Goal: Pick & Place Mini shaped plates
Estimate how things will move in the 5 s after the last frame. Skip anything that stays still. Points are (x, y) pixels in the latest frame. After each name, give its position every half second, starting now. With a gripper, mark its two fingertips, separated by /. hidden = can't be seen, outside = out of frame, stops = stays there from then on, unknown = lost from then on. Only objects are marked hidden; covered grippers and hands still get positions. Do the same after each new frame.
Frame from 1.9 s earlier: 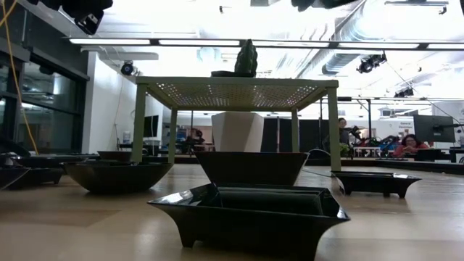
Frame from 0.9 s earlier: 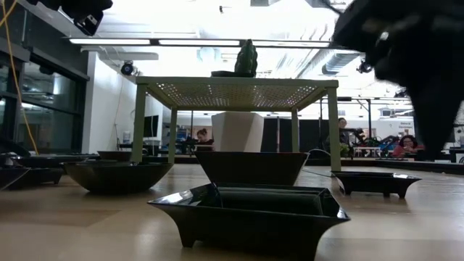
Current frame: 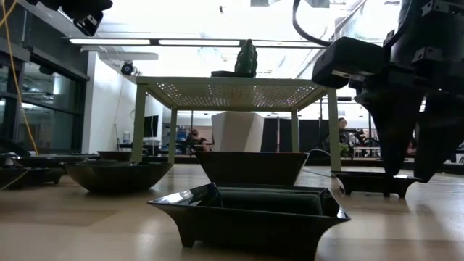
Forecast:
small black footed square dish: (376, 183) (376, 183) (376, 183) (376, 183) (378, 184) (372, 167) (327, 100) (262, 23) (243, 1) (239, 3) (238, 5)
robot's left gripper: (112, 2)/outside (112, 3)/outside (112, 3)/outside (112, 3)/outside (112, 3)/outside (112, 3)/outside (112, 3)/outside (122, 4)/outside (167, 2)/outside (200, 4)/outside (206, 6)/(208, 2)
robot's right gripper: (391, 175)/(417, 182) (394, 181)/(415, 186) (390, 181)/(411, 186) (392, 182)/(413, 187) (400, 184)/(402, 184) (396, 167)/(397, 167) (363, 98)/(363, 98) (275, 5)/(275, 5) outside outside outside

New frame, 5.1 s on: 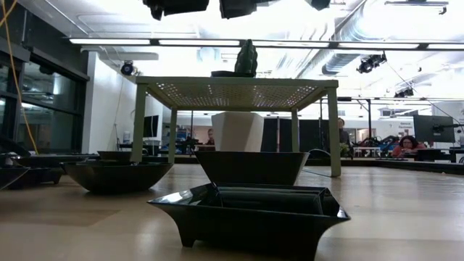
small black footed square dish: (238, 6) (232, 11) (225, 10) (223, 9) (221, 9) (220, 9) (219, 11) (215, 12) (194, 14) (183, 40) (186, 52)
robot's left gripper: (206, 7)/(208, 2) (205, 7)/(208, 1) (204, 8)/(208, 2) (205, 11)/(209, 4) (204, 18)/(209, 11) (206, 15)/(207, 14) (206, 15)/(206, 15) (206, 14)/(206, 14) (177, 22)/(177, 22) (167, 45)/(167, 45) (163, 61)/(163, 61)
robot's right gripper: outside (244, 6)/(244, 6) (238, 5)/(238, 5) (235, 6)/(235, 6) (233, 5)/(233, 5) (233, 5)/(233, 5) (230, 3)/(230, 4) outside/(232, 7) outside outside outside

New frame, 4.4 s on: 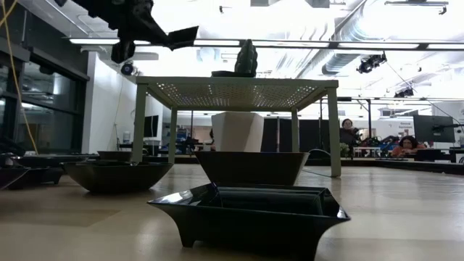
small black footed square dish: (182, 38) (186, 50) (189, 62) (191, 72) (188, 74) (185, 76) hidden hidden hidden hidden hidden
robot's left gripper: (169, 41)/(169, 41) (162, 58)/(162, 58) (172, 66)/(172, 66) (180, 69)/(180, 69) (172, 72)/(172, 72) (171, 73)/(171, 73) (176, 78)/(176, 78) (180, 77)/(180, 77) (180, 76)/(180, 76) stops
robot's right gripper: outside outside outside outside outside outside/(275, 1) outside/(275, 3) outside/(277, 5) stops

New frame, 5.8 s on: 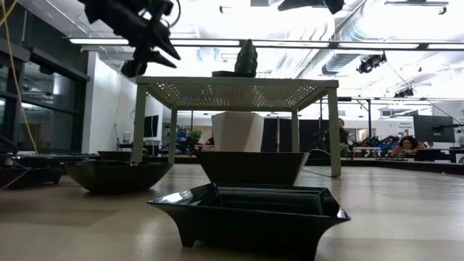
black tapered square bowl: (252, 171) (252, 171) (252, 171) (252, 171) (252, 171) (252, 171) (252, 171) (252, 171) (248, 165) (230, 93) (219, 35)
robot's left gripper: (175, 64)/(178, 57) (167, 26)/(167, 20) outside outside outside outside outside stops
robot's right gripper: outside/(277, 8) (292, 15)/(301, 33) outside/(337, 14) (318, 26)/(354, 60) (275, 111)/(311, 136) (281, 136)/(317, 156) (276, 153)/(309, 171) (284, 161)/(300, 170) (290, 164)/(291, 165) (270, 99)/(270, 100) (257, 22)/(257, 22)

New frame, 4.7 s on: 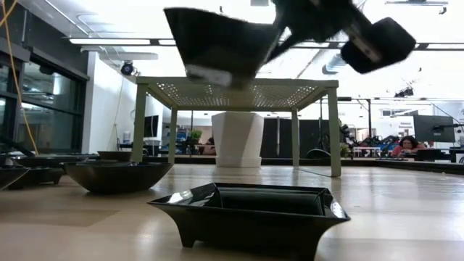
black tapered square bowl: (220, 47) (218, 26) (216, 6) (219, 10) (223, 31) (230, 47) (233, 54) (230, 58) (229, 63) (229, 72) (230, 77)
robot's right gripper: (263, 63)/(263, 63) (258, 5)/(258, 5) outside (239, 9)/(239, 9) (241, 34)/(241, 34) (249, 48)/(249, 48) (249, 51)/(249, 51) (243, 57)/(243, 57) (246, 66)/(246, 66) (243, 71)/(244, 72) (241, 67)/(248, 72)

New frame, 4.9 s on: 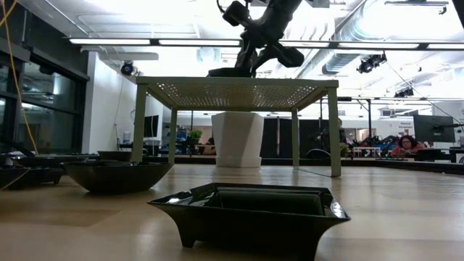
glossy black footed square dish: (251, 218) (251, 218) (251, 218) (251, 218) (251, 218) (251, 218) (251, 218) (251, 218) (249, 218) (240, 219) (238, 220)
robot's right gripper: (241, 69)/(246, 73) (252, 45)/(262, 53) (267, 17)/(276, 27) outside outside outside (427, 13)/outside (319, 133)/(377, 159) (313, 183)/(376, 207) (295, 194)/(325, 206) (311, 200)/(322, 204)

